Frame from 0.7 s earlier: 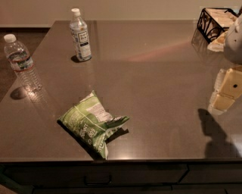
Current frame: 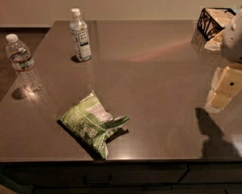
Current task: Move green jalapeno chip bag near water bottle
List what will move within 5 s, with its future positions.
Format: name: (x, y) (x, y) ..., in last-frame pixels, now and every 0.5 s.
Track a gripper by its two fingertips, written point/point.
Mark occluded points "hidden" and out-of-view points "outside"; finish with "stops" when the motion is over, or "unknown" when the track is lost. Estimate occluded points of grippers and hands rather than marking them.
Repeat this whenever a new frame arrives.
green jalapeno chip bag: (92, 123) (92, 123) (92, 123) (92, 123) (92, 123) (92, 123) (92, 124) (86, 114) (82, 107) (77, 100) (71, 95)
robot gripper with tan fingers: (212, 110)/(206, 46) (180, 115)/(175, 55) (153, 122)/(148, 64) (131, 131)/(126, 73) (117, 139)/(113, 82) (111, 141)/(109, 89) (106, 144)/(105, 96) (101, 129)/(102, 108) (96, 114)/(96, 105) (89, 103)/(89, 98) (81, 99)/(82, 93)

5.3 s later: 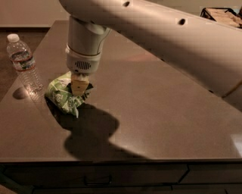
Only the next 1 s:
robot gripper with tan fingers: (78, 95)/(79, 90) (74, 95)/(76, 84) (73, 102)/(76, 75)

